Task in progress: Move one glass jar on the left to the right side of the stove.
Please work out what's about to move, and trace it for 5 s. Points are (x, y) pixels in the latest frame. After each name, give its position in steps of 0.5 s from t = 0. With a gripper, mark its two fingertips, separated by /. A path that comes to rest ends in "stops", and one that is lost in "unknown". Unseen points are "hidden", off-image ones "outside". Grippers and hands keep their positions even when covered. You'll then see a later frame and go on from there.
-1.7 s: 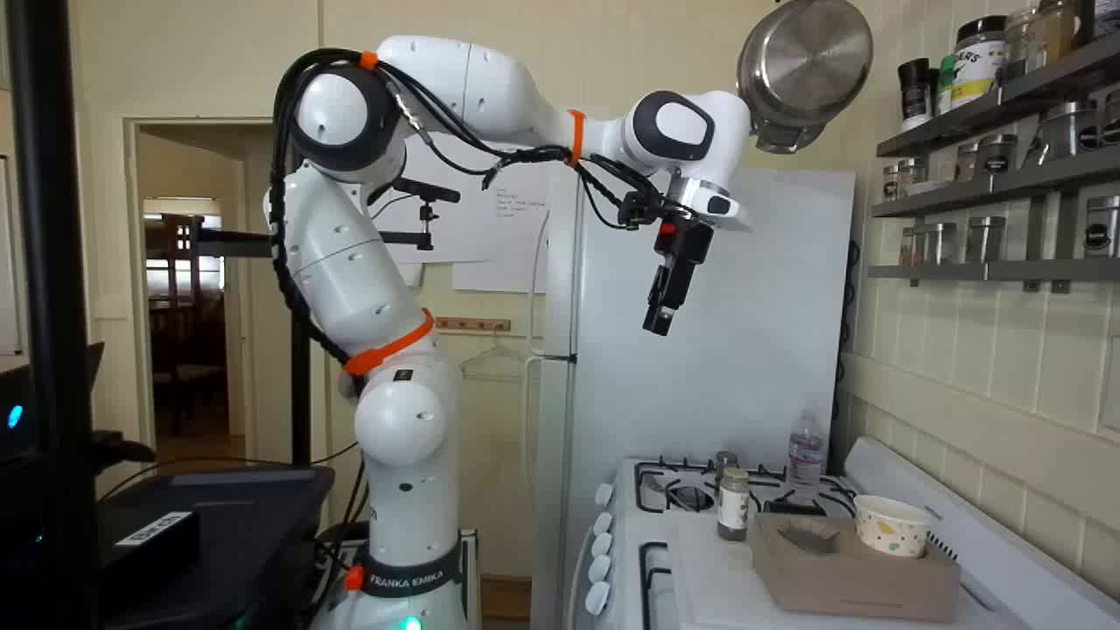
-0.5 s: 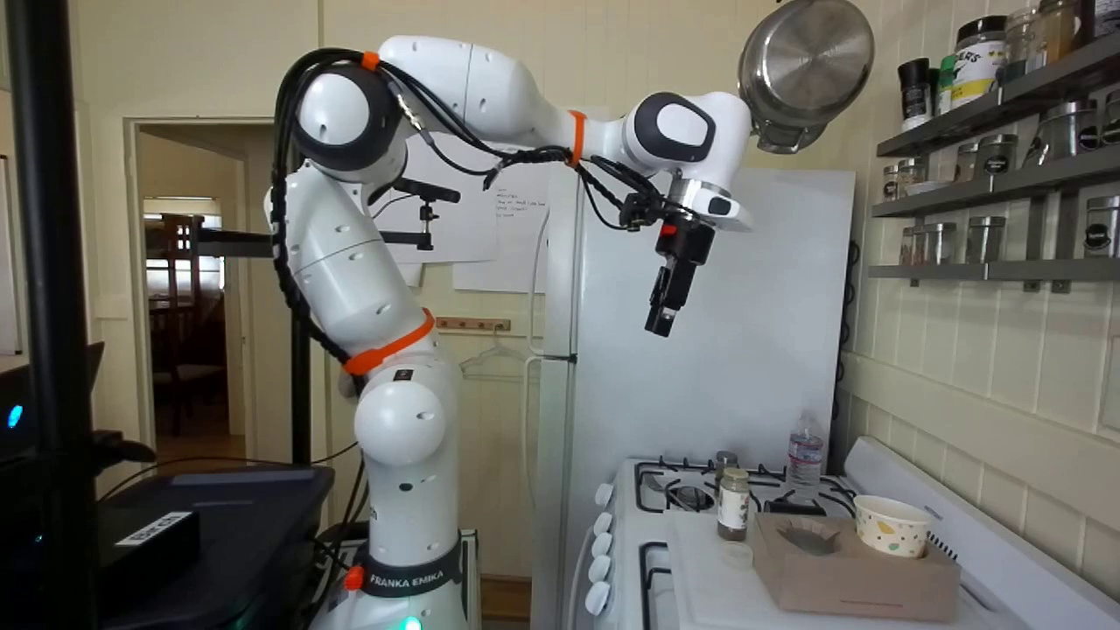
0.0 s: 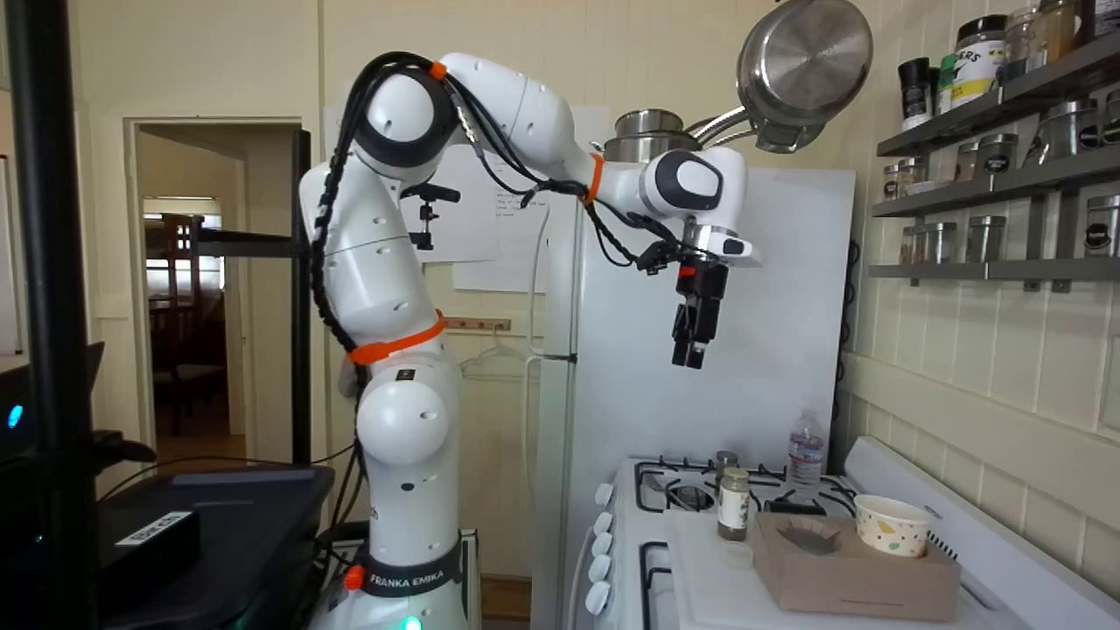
gripper: (694, 369)/(679, 367) (705, 401)/(686, 405) (724, 408)/(695, 409) (747, 430)/(707, 427) (755, 430)/(713, 425) (746, 437)/(705, 431) (745, 444)/(704, 437) (752, 461)/(711, 453) (746, 466)/(711, 460) (740, 467)/(719, 464) (734, 462)/(713, 459)

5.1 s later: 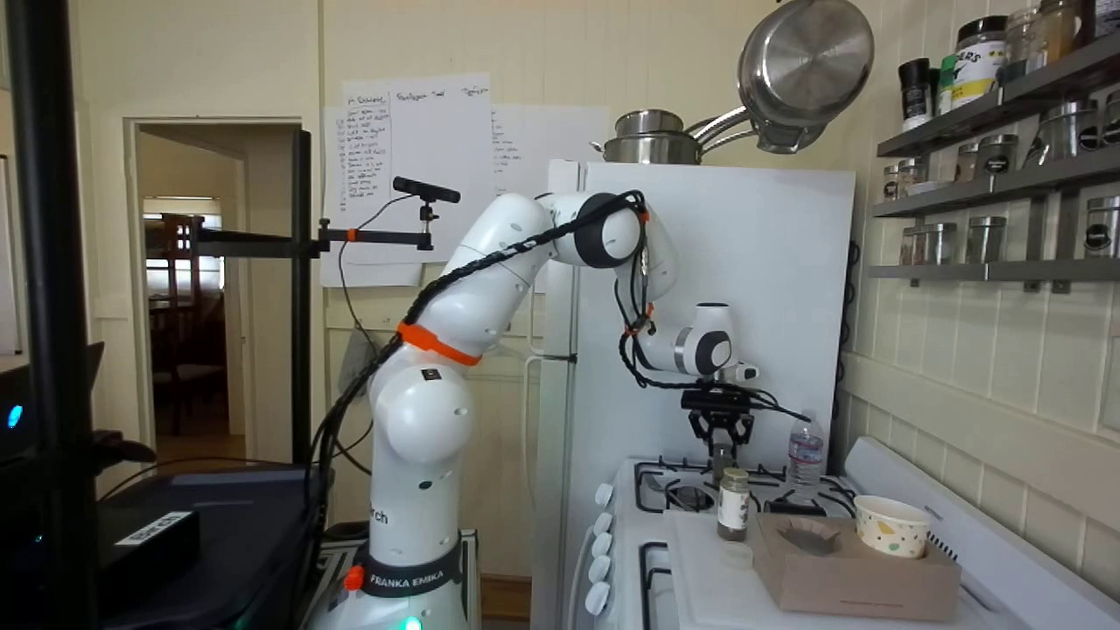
glass spice jar with silver lid and black label: (723, 464) (725, 444) (752, 418) (751, 410) (763, 403) (775, 421) (793, 447) (798, 473) (799, 494) (800, 507) (797, 510)
gripper: (734, 457)/(714, 455) (735, 435)/(715, 435) (765, 407)/(745, 407) (760, 400)/(740, 398) (776, 388)/(759, 385) (778, 405)/(763, 399) (807, 433)/(793, 424) (807, 457)/(794, 448) (808, 489)/(796, 478) (808, 500)/(796, 489) (803, 503)/(791, 492)

